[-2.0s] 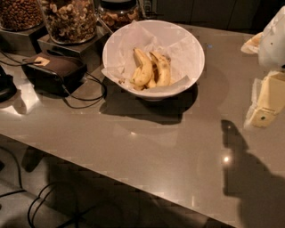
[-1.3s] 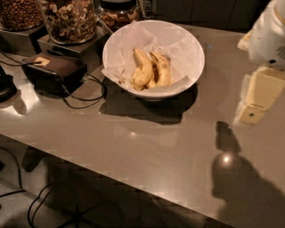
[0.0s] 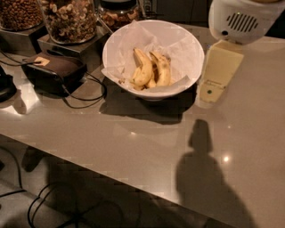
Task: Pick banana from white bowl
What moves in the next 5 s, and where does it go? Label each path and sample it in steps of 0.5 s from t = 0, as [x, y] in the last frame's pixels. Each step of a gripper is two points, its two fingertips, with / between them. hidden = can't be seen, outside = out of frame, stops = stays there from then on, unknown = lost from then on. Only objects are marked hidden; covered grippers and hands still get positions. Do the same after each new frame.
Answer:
robot gripper: [204, 106]/[218, 30] [181, 84]/[205, 17] [172, 73]/[200, 9] [157, 65]/[194, 8] [139, 55]/[188, 12] [137, 52]/[187, 13] [134, 46]/[188, 20] [138, 47]/[187, 29] [143, 51]/[184, 35] [146, 53]/[182, 40] [147, 55]/[180, 43]

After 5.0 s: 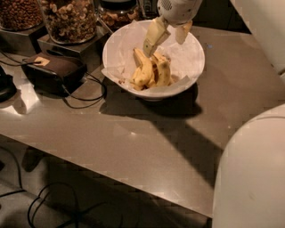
spotted yellow banana: [163, 69] [163, 69] [163, 69] [163, 69] [163, 69] [163, 69] [163, 69] [163, 69] [166, 69] [169, 67] [172, 61]
robot gripper: [147, 55]/[180, 43] [148, 59]/[180, 46] [149, 62]/[179, 50] [152, 65]/[179, 54] [155, 67]/[179, 57] [155, 69]/[179, 60] [156, 71]/[178, 62] [157, 73]/[177, 65] [159, 72]/[174, 65] [162, 69]/[174, 63] [164, 64]/[177, 56]

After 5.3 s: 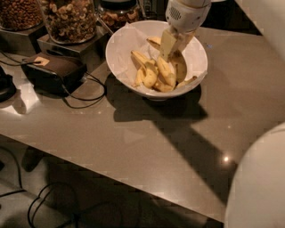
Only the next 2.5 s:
spotted yellow banana: [175, 57] [176, 54] [178, 52] [182, 58] [183, 61] [189, 67]
robot gripper: [165, 60]/[179, 52] [166, 57]/[180, 49] [167, 55]/[181, 45] [170, 62]/[184, 50] [170, 65]/[183, 52] [175, 71]/[188, 58]

